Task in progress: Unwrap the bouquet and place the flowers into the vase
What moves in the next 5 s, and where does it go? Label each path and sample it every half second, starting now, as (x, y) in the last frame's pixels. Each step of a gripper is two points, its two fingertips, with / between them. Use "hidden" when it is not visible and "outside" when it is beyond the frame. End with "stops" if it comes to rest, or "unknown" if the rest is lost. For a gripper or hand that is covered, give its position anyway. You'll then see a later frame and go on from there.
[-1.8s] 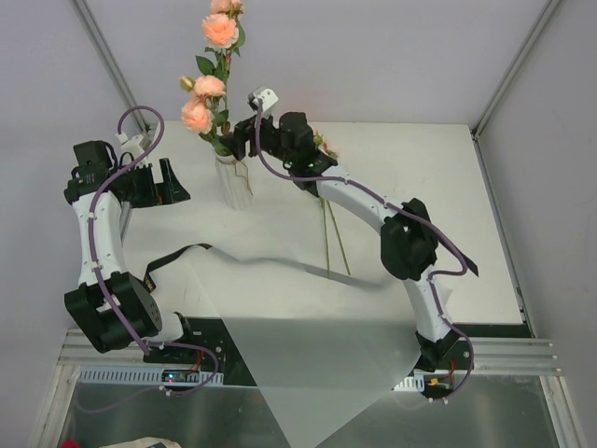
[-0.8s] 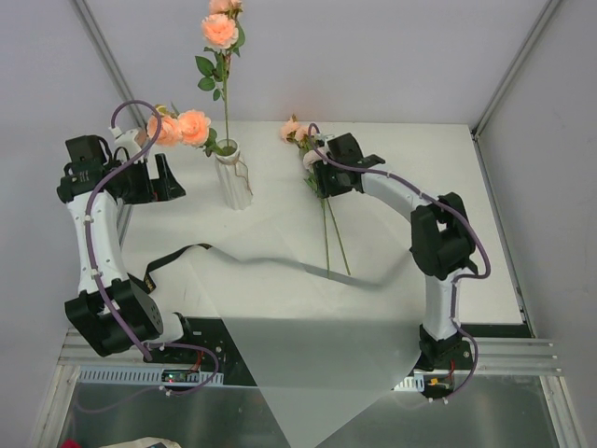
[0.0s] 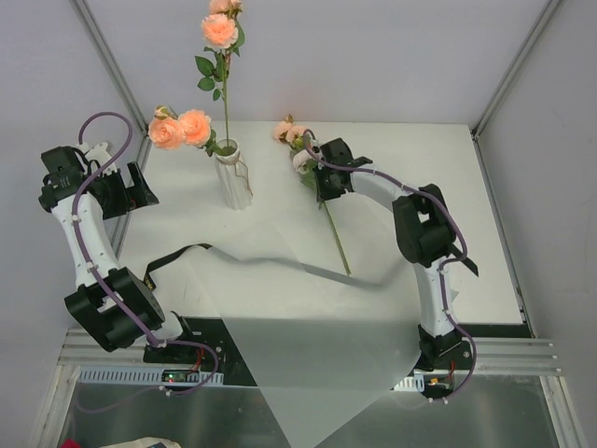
pale pink rose stem: (314, 185) (321, 137) (281, 50) (241, 42) (219, 52) (221, 81) (209, 97) (204, 102) (202, 104) stops
robot's left gripper: (125, 210)/(156, 200) (124, 210)/(156, 200) (126, 210)/(156, 198) (131, 214)/(159, 202) (132, 214)/(159, 202) (136, 216)/(162, 205) (136, 216)/(163, 204) (127, 212)/(152, 197) (123, 214)/(148, 198) (129, 217)/(153, 202) (133, 220)/(156, 205)
robot's right gripper: (319, 200)/(321, 199) (322, 161)/(323, 161) (269, 74)/(270, 74) (215, 66)/(216, 65) (218, 80)/(218, 79) (218, 119)/(225, 113) (250, 145)/(270, 128) (244, 128)/(252, 122) (295, 161)/(319, 154) (306, 192)/(325, 183) (310, 189)/(317, 185)

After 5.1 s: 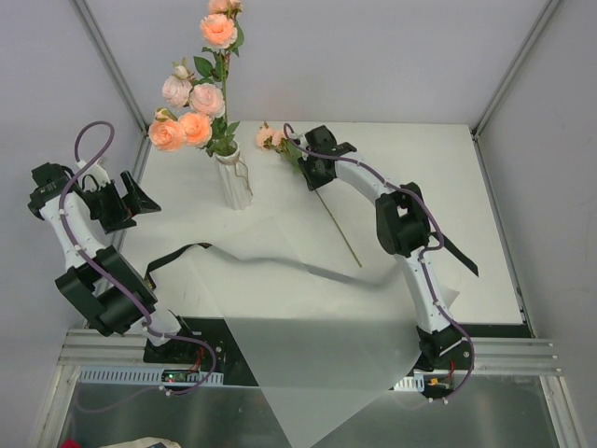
long peach rose stem: (300, 175) (299, 173) (309, 141) (315, 197) (313, 195) (312, 195) (312, 191) (320, 89) (295, 46) (260, 33) (240, 42)
robot's right gripper: (311, 188)/(316, 186) (309, 183)/(310, 183) (318, 155)/(318, 154) (324, 207)/(324, 207) (313, 208)/(326, 205) (319, 209)/(324, 208) (320, 206)/(321, 206) (315, 101)/(316, 101) (272, 27)/(273, 26) (250, 45)/(251, 44) (231, 65)/(232, 64)

